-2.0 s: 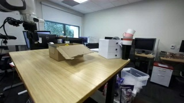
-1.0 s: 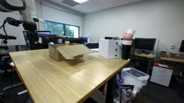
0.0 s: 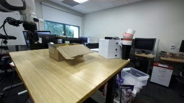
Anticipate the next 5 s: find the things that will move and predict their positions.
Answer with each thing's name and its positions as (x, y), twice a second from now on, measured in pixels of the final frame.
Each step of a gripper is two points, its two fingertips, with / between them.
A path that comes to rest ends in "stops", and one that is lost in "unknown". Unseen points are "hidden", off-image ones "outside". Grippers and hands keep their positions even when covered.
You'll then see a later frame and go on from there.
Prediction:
gripper: (36, 47)/(32, 45) (36, 47)/(32, 45) (36, 47)/(32, 45) (36, 47)/(32, 45) (36, 46)/(33, 44) (37, 46)/(35, 43) (35, 42)/(33, 40) (31, 38)/(31, 37) (32, 33)/(32, 33) (30, 26)/(31, 28) (30, 25)/(30, 27)

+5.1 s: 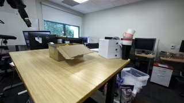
gripper: (30, 25)/(30, 27) (33, 24)/(33, 26) (39, 23)/(38, 24) (45, 27)/(43, 28) (48, 29)/(45, 30) (49, 30)/(47, 31) (57, 33)/(54, 34) (60, 36)/(58, 36) (60, 36)/(57, 37) (62, 39)/(59, 39) (66, 44)/(63, 44)

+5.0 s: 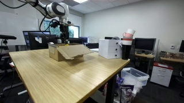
brown cardboard box: (68, 52) (68, 52) (67, 51) (64, 51) (52, 49) (49, 47) (47, 44) (49, 43) (52, 44) (51, 44) (46, 43)
gripper: (66, 44)/(63, 44) (66, 48)/(62, 48) (66, 49)/(65, 49) (66, 49)/(66, 49) (66, 49)/(66, 49) (63, 50)/(64, 50) (61, 51)/(61, 51) (61, 51)/(62, 51) (62, 52)/(62, 53) (61, 52)/(62, 52) (59, 52)/(60, 53)

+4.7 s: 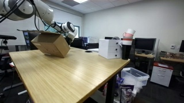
brown cardboard box: (49, 43) (43, 43) (38, 41) (32, 40) (28, 40) (26, 41) (28, 40) (29, 39) (30, 38) (31, 38) (32, 38)
gripper: (60, 52)/(60, 53) (57, 52)/(58, 53) (51, 55)/(52, 56) (47, 57)/(48, 58) (46, 55)/(47, 57) (46, 51)/(48, 58) (47, 53)/(48, 55) (48, 53)/(48, 53) (49, 52)/(49, 52) (50, 51)/(50, 52) (52, 50)/(52, 50)

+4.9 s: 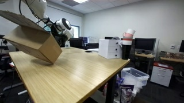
brown cardboard box: (32, 39) (32, 38) (33, 37) (34, 39) (36, 40) (36, 41) (37, 42) (39, 42) (41, 42) stops
gripper: (52, 49)/(52, 50) (52, 50)/(52, 51) (51, 52)/(51, 53) (52, 55)/(52, 55) (52, 56)/(52, 56) (51, 54)/(51, 56) (50, 51)/(50, 56) (52, 47)/(50, 55) (49, 40)/(49, 48) (55, 30)/(57, 37) (62, 30)/(62, 35)

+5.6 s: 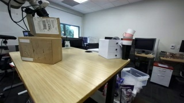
brown cardboard box: (41, 41) (41, 41) (41, 41) (41, 41) (41, 41) (41, 41) (40, 41) (40, 42) (40, 42) (43, 41) (46, 40)
gripper: (54, 28)/(54, 30) (53, 27)/(53, 30) (52, 28)/(51, 31) (46, 24)/(46, 29) (38, 18)/(39, 23) (31, 15)/(33, 21) (27, 16)/(29, 20) (26, 19)/(28, 23) (32, 21)/(33, 23) (41, 22)/(41, 22) (48, 23)/(48, 23)

